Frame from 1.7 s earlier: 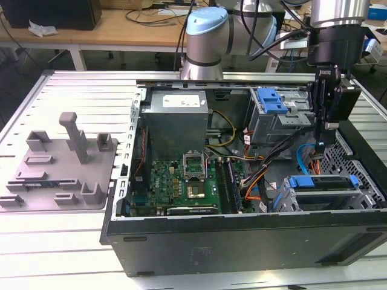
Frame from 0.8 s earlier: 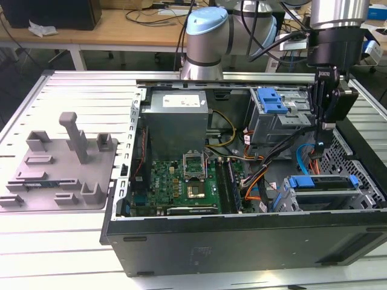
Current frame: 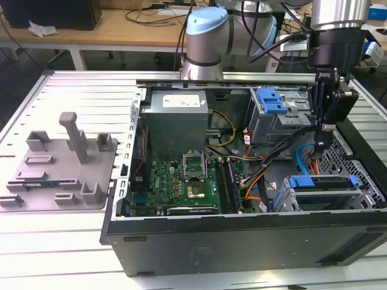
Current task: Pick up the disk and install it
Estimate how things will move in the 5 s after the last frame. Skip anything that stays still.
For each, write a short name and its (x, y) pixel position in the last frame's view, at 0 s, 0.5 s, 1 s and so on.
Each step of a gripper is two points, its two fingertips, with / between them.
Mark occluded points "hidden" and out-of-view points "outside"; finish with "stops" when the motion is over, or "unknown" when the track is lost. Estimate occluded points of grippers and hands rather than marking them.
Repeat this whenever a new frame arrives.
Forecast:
black power connector with red and orange wires: (316, 156) (318, 155) (320, 155) (319, 154) (319, 156) (322, 158) (322, 158) (322, 157) (321, 157) (323, 159) (325, 160)
gripper: (324, 140)/(325, 141) (332, 140)/(333, 141) (331, 141)/(333, 142) (327, 139)/(329, 141) (328, 142)/(330, 144) (335, 152)/(336, 154) (333, 151)/(334, 153) (332, 150)/(334, 153) (332, 150)/(333, 153) (335, 155)/(336, 158) (335, 157)/(337, 160)

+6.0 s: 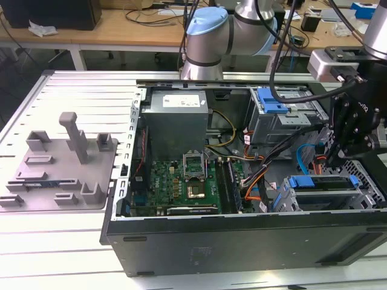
black power connector with red and orange wires: (329, 163) (331, 165) (332, 167) (334, 169) (334, 169) (335, 170) (335, 171) stops
gripper: (336, 158)/(337, 161) (337, 160)/(338, 163) (339, 164)/(341, 167) (340, 165)/(342, 168) (341, 166)/(343, 169) stops

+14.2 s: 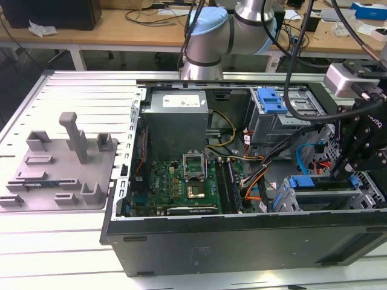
gripper: (341, 170)/(343, 173) (340, 171)/(342, 174) (340, 172)/(342, 175) (339, 173)/(341, 176) (339, 173)/(341, 176) (341, 164)/(348, 175) (345, 155)/(356, 170) (346, 155)/(357, 170) (346, 155)/(357, 170) (345, 154)/(356, 170) (344, 153)/(355, 166)

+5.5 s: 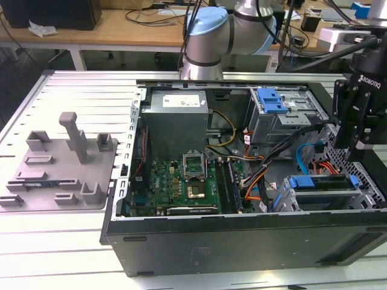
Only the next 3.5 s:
gripper: (342, 149)/(354, 160) (341, 146)/(353, 157) (338, 141)/(349, 152) (330, 134)/(341, 144) (322, 133)/(332, 143) (321, 135)/(331, 144) stops

